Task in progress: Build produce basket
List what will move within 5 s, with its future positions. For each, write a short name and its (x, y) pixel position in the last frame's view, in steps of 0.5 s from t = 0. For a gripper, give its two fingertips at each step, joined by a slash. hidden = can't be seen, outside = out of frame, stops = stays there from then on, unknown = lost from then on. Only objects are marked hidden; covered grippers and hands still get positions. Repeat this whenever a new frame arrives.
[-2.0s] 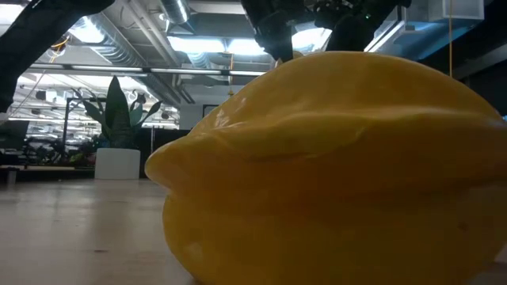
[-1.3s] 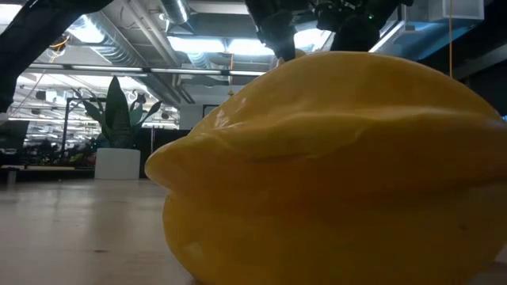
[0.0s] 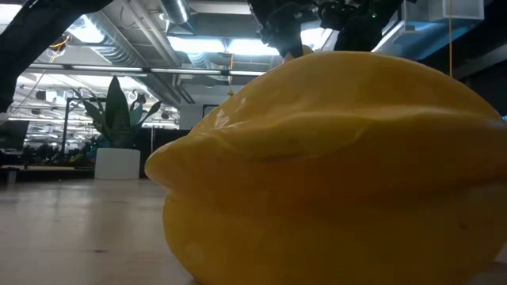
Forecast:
robot's left gripper: (299, 63)/(305, 60) (299, 63)/(306, 60) (300, 61)/(308, 60) (300, 60)/(308, 59) (299, 62)/(306, 60) (293, 68)/(294, 66) (286, 72)/(289, 68) (284, 76)/(290, 71) (297, 82)/(303, 79) (286, 82)/(294, 84) (282, 61)/(291, 61)
robot's right gripper: (328, 83)/(328, 83) (328, 81)/(326, 82) (324, 78)/(322, 79) (319, 75)/(319, 76) (321, 77)/(321, 77) (323, 79)/(323, 79) (323, 78)/(323, 78) (326, 78)/(326, 78) (340, 73)/(340, 73) (375, 87)/(375, 87) (394, 130)/(394, 130)

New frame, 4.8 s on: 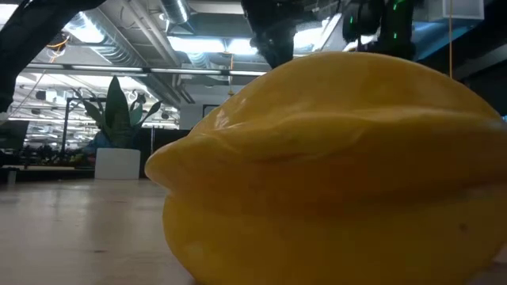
robot's left gripper: (284, 74)/(292, 75) (279, 56)/(288, 55) (278, 57)/(287, 56) (278, 57)/(287, 56) (262, 67)/(272, 65) (228, 74)/(252, 68) (225, 62)/(252, 52) (223, 33)/(242, 8) (223, 6)/outside outside (328, 24)/outside
robot's right gripper: (389, 109)/(389, 109) (387, 153)/(387, 153) (388, 166)/(388, 166) (383, 161)/(383, 160) (377, 122)/(378, 123) (373, 70)/(373, 76) (410, 28)/(404, 40) outside/(420, 11) outside/(415, 4) outside/(422, 6) outside/(425, 3)

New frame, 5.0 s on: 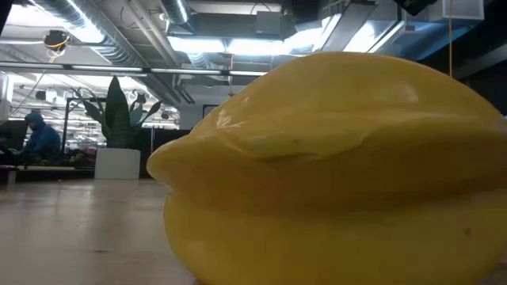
yellow star fruit: (338, 173) (337, 173) (337, 173) (340, 172) (351, 174) (368, 38) (334, 32) (348, 61) (362, 90) (375, 120) (369, 132)
robot's left gripper: (328, 24)/outside (296, 123)/(322, 11) (299, 117)/(317, 52) (270, 169)/(263, 161) (284, 143)/(285, 140) outside (329, 19)/(329, 19) (335, 50)/(336, 50) (350, 77)/(351, 77) (367, 116)/(368, 116) (358, 125)/(358, 125)
robot's right gripper: outside/(425, 3) outside/(426, 4) outside/(426, 4) outside/(426, 4) outside/(426, 4) outside/(426, 3) (423, 11)/(410, 19) (406, 15)/(397, 21) (388, 22)/(388, 25) (384, 19)/(384, 22) (384, 19)/(385, 22)

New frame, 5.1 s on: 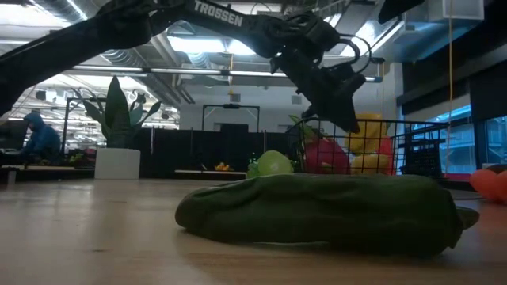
yellow star fruit: (368, 135) (370, 147) (373, 160) (374, 165) stops
robot's left gripper: (358, 129)/(358, 129) (356, 135)/(358, 134) (356, 135)/(361, 134) (353, 104)/(358, 101) (313, 67)/(320, 61) (241, 38)/(253, 32) outside outside outside outside outside
robot's right gripper: (384, 19)/(385, 22) (383, 19)/(384, 21) (383, 19)/(384, 21) (385, 17)/(385, 20) (394, 0)/(387, 7) outside outside outside outside outside outside

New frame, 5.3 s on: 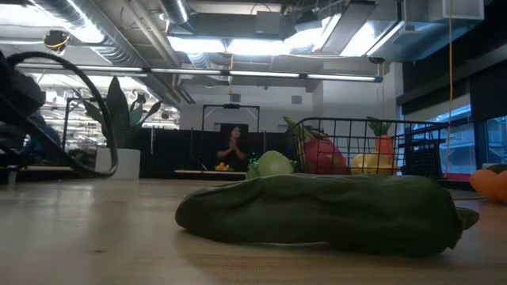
dark purple eggplant: hidden hidden (6, 75) (123, 19) (280, 21) (331, 41) (336, 75) (341, 109) (343, 133) (339, 142) (350, 154)
robot's left gripper: outside outside outside (192, 15)/(192, 15) outside (341, 5)/(341, 5) (355, 49)/(355, 49) (353, 84)/(353, 84) (349, 111)/(349, 111) (344, 120)/(345, 119) (340, 124)/(345, 122)
robot's right gripper: outside outside outside outside outside outside (383, 14)/(382, 19) (378, 19)/(377, 24) stops

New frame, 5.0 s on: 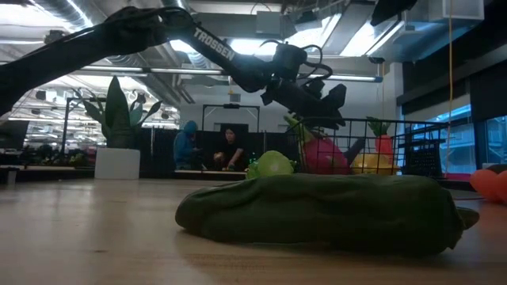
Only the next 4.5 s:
robot's left gripper: (340, 124)/(345, 122) (338, 95)/(343, 92) (298, 71)/(302, 67) (277, 58)/(281, 54) (272, 54)/(276, 49) (271, 55)/(276, 50) (276, 46)/(281, 40) (283, 28)/(286, 20) stops
robot's right gripper: (377, 20)/(376, 24) (378, 19)/(377, 23) (396, 12)/(391, 22) (470, 33)/(474, 45) outside outside outside outside outside outside

